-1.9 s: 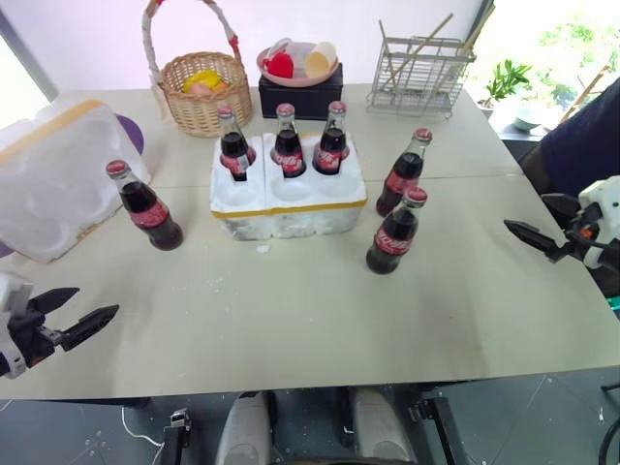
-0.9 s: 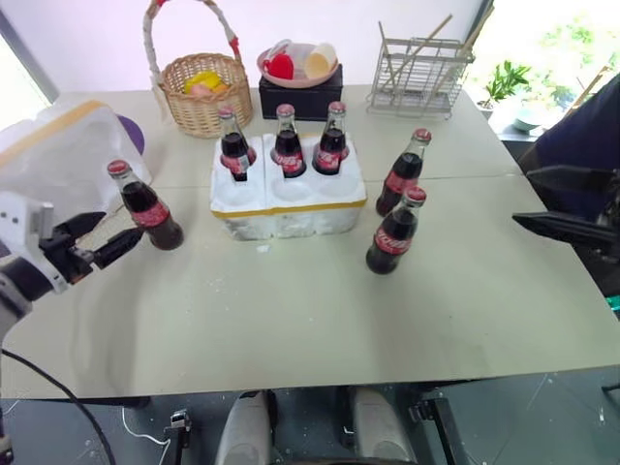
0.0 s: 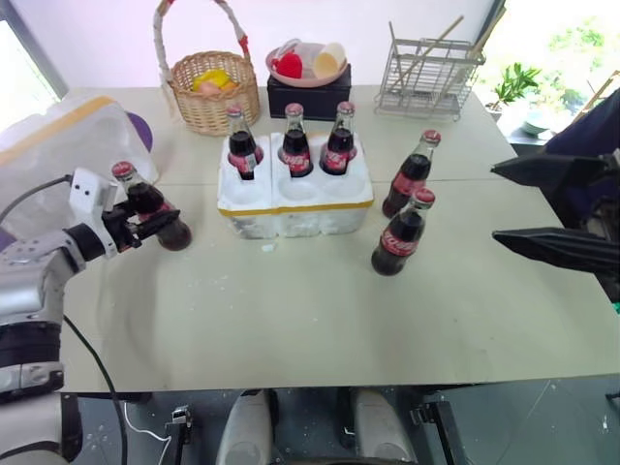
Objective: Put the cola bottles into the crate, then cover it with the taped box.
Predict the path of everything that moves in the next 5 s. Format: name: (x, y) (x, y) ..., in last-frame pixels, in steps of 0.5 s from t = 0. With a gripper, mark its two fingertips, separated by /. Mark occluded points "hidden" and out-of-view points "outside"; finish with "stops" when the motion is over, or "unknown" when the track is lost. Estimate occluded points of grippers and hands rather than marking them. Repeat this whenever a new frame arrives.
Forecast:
glass cola bottle: (155, 208) (181, 170) (224, 160) (241, 169) (238, 176) stops
glass cola bottle: (400, 234) (400, 234) (400, 234) (400, 234) (400, 234) (400, 234) (400, 234) (383, 212) (314, 136) (289, 168) (291, 173)
left gripper: (149, 195)/(180, 212) (186, 159)/(212, 181) (226, 152)/(248, 176) (239, 160)/(259, 186) (230, 149)/(252, 181) (249, 178)/(267, 214) (268, 207)/(283, 246) (260, 222)/(277, 258) (226, 213)/(252, 246) (226, 212)/(253, 245) (240, 209)/(264, 244)
right gripper: (490, 170)/(492, 234) (481, 173)/(476, 232) (473, 195)/(459, 248) (474, 201)/(453, 248) (466, 227)/(442, 262) (440, 225)/(414, 252) (414, 224)/(385, 242) (382, 205)/(352, 220) (307, 138)/(281, 152) (297, 169)/(274, 188) (350, 176)/(322, 196)

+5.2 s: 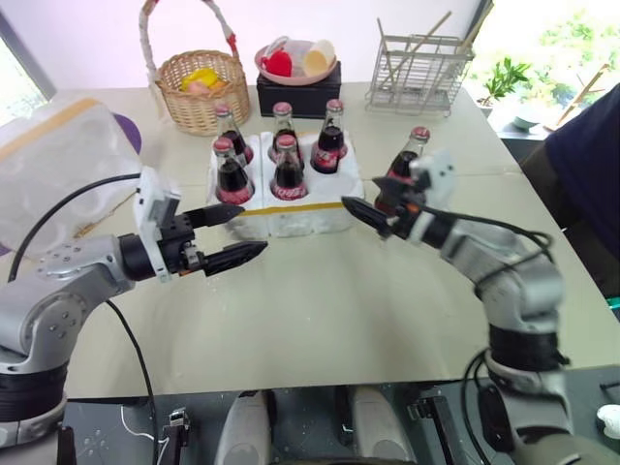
glass cola bottle: (404, 176) (404, 176) (404, 176) (373, 143) (348, 122) (347, 146) (344, 162) (342, 171) stops
taped foam box with purple handles: (64, 177) (64, 177) (64, 177) (64, 177) (64, 177) (64, 177) (64, 177) (64, 177) (64, 177) (68, 174) (78, 167)
left gripper: (245, 208)/(268, 243) (256, 205)/(277, 240) (263, 201)/(284, 237) (256, 199)/(278, 235) (250, 198)/(274, 233) (249, 199)/(274, 234) (187, 202)/(214, 238) (139, 204)/(169, 241) outside outside outside
right gripper: (372, 179)/(341, 199) (402, 182)/(371, 196) (402, 171)/(377, 183) (368, 148)/(339, 162) (340, 133)/(310, 148) (340, 151)/(314, 166) (395, 147)/(368, 170) (430, 142)/(404, 173) (419, 147)/(397, 179) (418, 153)/(395, 184) (418, 162)/(393, 190)

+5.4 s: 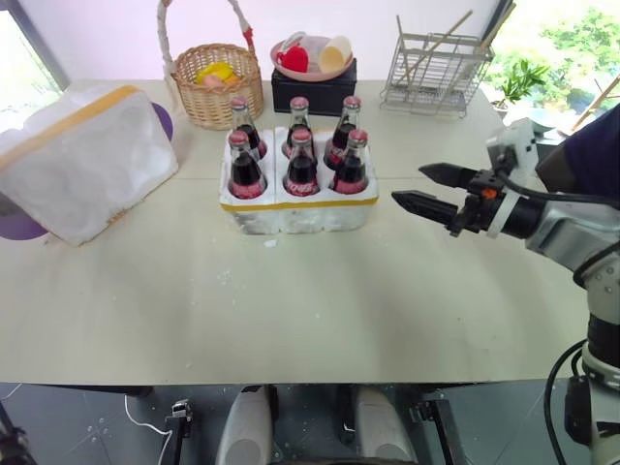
taped foam box with purple handles: (86, 162) (83, 163) (79, 161) (78, 151) (81, 156) (81, 155) (91, 125) (104, 86) (116, 48) (221, 77) (285, 109)
left gripper: outside (12, 213)/(29, 240) (34, 213)/(55, 242) (35, 189)/(51, 211) (26, 203)/(41, 232) (38, 196)/(49, 208) (46, 172)/(56, 184) (55, 138)/(65, 152) (63, 105)/(74, 120) (134, 94)/(140, 107) (179, 115)/(186, 129)
right gripper: (418, 169)/(391, 194) (423, 168)/(395, 193) (424, 171)/(396, 195) (424, 172)/(396, 197) (426, 173)/(397, 198) (425, 173)/(397, 198) (429, 173)/(400, 199) (432, 172)/(403, 201) (435, 171)/(406, 202) (433, 172)/(404, 199) (431, 177)/(403, 201)

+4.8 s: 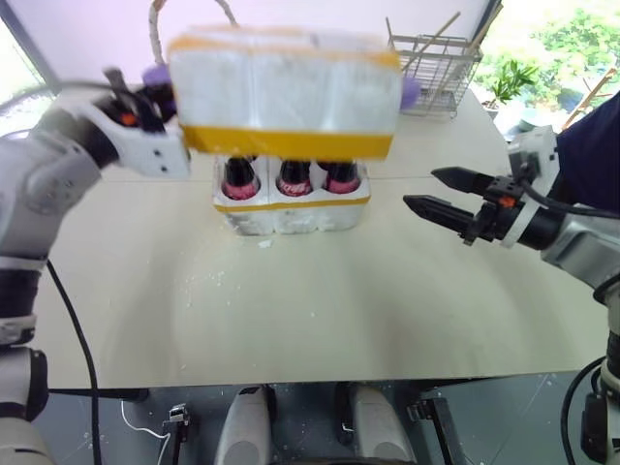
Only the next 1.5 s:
taped foam box with purple handles: (284, 94) (286, 118) (288, 133) (289, 141)
left gripper: (176, 87)/(180, 100) (171, 137)/(186, 157) (158, 173)/(187, 204) (139, 208)/(170, 239)

